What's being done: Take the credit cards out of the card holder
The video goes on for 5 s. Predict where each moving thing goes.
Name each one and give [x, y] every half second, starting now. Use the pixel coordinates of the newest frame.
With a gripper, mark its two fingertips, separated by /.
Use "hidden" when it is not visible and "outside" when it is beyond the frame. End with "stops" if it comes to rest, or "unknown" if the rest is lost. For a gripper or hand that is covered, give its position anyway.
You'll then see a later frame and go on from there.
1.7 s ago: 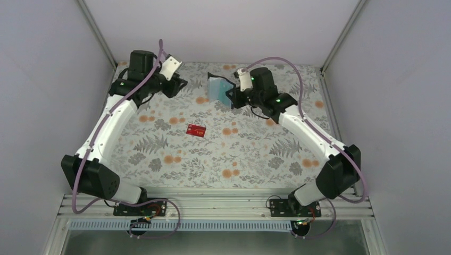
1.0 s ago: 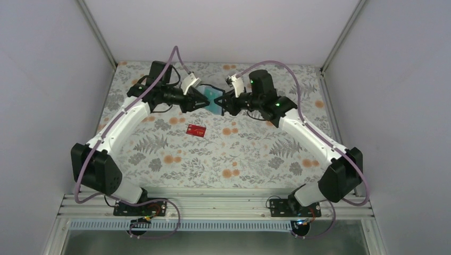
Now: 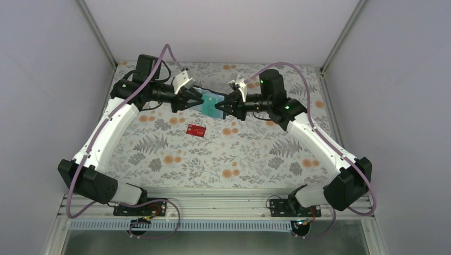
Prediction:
robot's right gripper: [215, 106]/[216, 104] [215, 108]/[216, 105] [215, 105]/[216, 99] [215, 105]/[216, 103] [217, 106]/[218, 104] [218, 106]/[218, 103] [219, 104]/[219, 103] [221, 104]/[222, 102] [224, 105]/[224, 103] [223, 105]/[223, 101] [217, 108]/[217, 105]

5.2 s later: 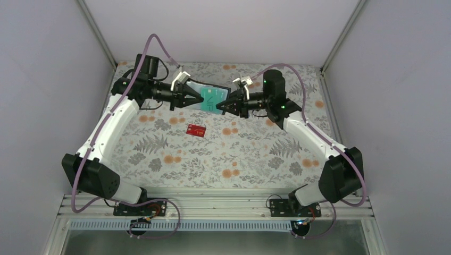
black card holder with clear sleeves: [209, 97] [209, 98] [209, 99] [211, 100] [211, 101] [210, 101] [210, 100] [210, 100] [212, 99] [218, 94] [225, 89]
first teal card: [213, 100] [213, 101] [214, 101] [214, 104] [214, 105] [213, 105] [214, 104] [215, 104] [213, 103] [207, 98] [201, 94]
robot's left gripper: [203, 99]/[203, 100] [201, 98]/[201, 100] [202, 99]/[202, 101] [206, 101]/[206, 103] [204, 103]/[204, 104] [204, 103]/[204, 105] [201, 101]/[201, 104] [201, 100]/[201, 101] [203, 102]/[203, 103] [199, 98]/[199, 99] [193, 94]/[193, 94]
robot's right gripper: [216, 107]/[216, 105] [216, 107]/[216, 106] [217, 108]/[217, 107] [217, 111]/[217, 109] [218, 113]/[217, 108] [217, 111]/[217, 109] [218, 111]/[217, 109] [218, 110]/[218, 108] [218, 110]/[218, 108] [224, 106]/[224, 105] [237, 97]/[237, 96]

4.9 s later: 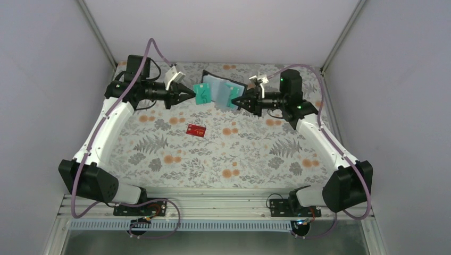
black card holder with clear sleeves: [223, 90] [230, 85] [232, 84] [232, 85] [232, 86] [231, 86] [231, 87] [226, 92] [214, 97] [212, 94] [216, 91]
first teal card: [202, 94] [196, 104] [191, 138] [190, 155] [190, 157] [194, 152] [191, 156] stops
second teal card: [232, 96] [238, 90] [240, 89] [240, 89] [239, 90] [239, 91] [239, 91] [234, 96] [222, 99] [219, 95] [219, 91]
robot's left gripper: [195, 94]/[195, 95] [188, 99]/[188, 100] [187, 140]/[187, 141] [188, 154]/[188, 154] [190, 152]/[190, 152] [198, 141]/[196, 147] [211, 114]/[209, 132] [188, 81]/[197, 102] [203, 91]/[206, 110] [205, 85]/[213, 105] [208, 85]/[218, 104]
robot's right gripper: [233, 101]/[233, 99] [240, 95]/[240, 94] [241, 94]/[241, 93] [241, 95]/[241, 94] [241, 96]/[241, 95] [240, 97]/[241, 95] [241, 96]/[242, 94] [234, 103]/[235, 102] [222, 108]/[223, 107] [215, 99]/[217, 98] [215, 98]/[217, 97]

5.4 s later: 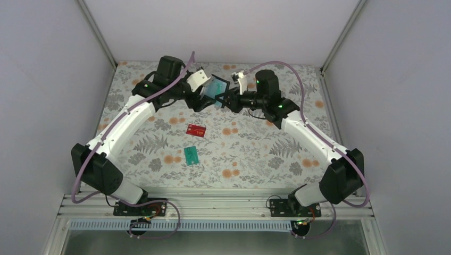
black card holder with clear sleeves: [216, 91] [210, 93] [207, 97] [209, 96] [224, 92] [211, 100] [208, 105] [210, 105] [204, 102] stops
second teal card: [218, 91] [214, 95] [212, 99] [214, 99] [227, 95] [214, 103] [210, 108] [212, 109] [206, 106] stops
robot's left gripper: [205, 84]/[214, 101] [202, 94]/[202, 95] [200, 98]/[200, 99] [189, 88]/[192, 93] [172, 76]/[178, 81] [200, 96]/[203, 102] [204, 105]/[204, 106] [204, 107]/[204, 107] [200, 103]/[200, 104] stops
robot's right gripper: [215, 97]/[217, 96] [215, 100]/[216, 99] [218, 103]/[220, 96] [221, 99]/[221, 98] [230, 94]/[231, 94] [216, 104]/[216, 103] stops

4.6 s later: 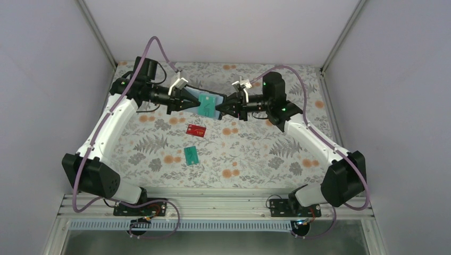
black card holder with clear sleeves: [204, 102] [204, 102] [204, 102] [203, 102] [202, 102] [203, 103] [207, 105] [212, 100] [225, 91] stops
second teal card: [206, 106] [206, 106] [206, 105] [205, 105] [204, 104] [205, 106] [206, 108] [200, 102] [191, 122] [189, 160] [187, 162]
robot's left gripper: [200, 103]/[200, 103] [199, 103]/[199, 103] [198, 103]/[198, 104] [198, 102]/[198, 103] [197, 99]/[197, 104] [198, 99]/[198, 101] [203, 105]/[203, 105] [196, 101]/[196, 101] [194, 117]/[194, 117] [189, 157]/[189, 158] [193, 154]/[190, 159]
robot's right gripper: [216, 108]/[216, 106] [217, 107]/[217, 106] [218, 108]/[218, 107] [214, 111]/[214, 106] [212, 108]/[212, 107] [213, 110]/[213, 108] [215, 112]/[215, 110] [223, 106]/[223, 105] [236, 98]/[237, 96] stops

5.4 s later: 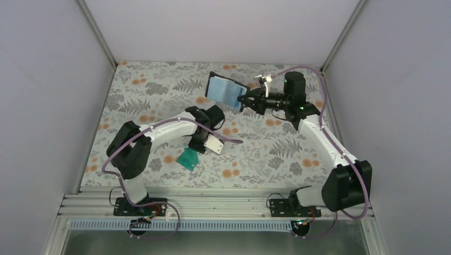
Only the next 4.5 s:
black card holder with clear sleeves: [227, 92] [245, 82] [248, 82] [243, 86] [226, 95] [205, 108] [197, 110] [196, 108] [194, 106] [192, 105]
robot's left gripper: [204, 141]/[200, 151] [202, 142]/[200, 149] [192, 143]/[192, 148] [186, 145]/[186, 152] [183, 83]/[194, 103] [191, 98]/[195, 114] [192, 109]/[192, 110] [189, 110]/[189, 111] [189, 101]/[189, 120] [190, 106]/[191, 108]
robot's right gripper: [239, 98]/[239, 97] [257, 88]/[258, 88] [258, 88]/[259, 88] [256, 91]/[257, 91] [233, 104]/[233, 103] [215, 113]/[215, 112] [208, 109]/[209, 105] [196, 109]/[196, 107] stops

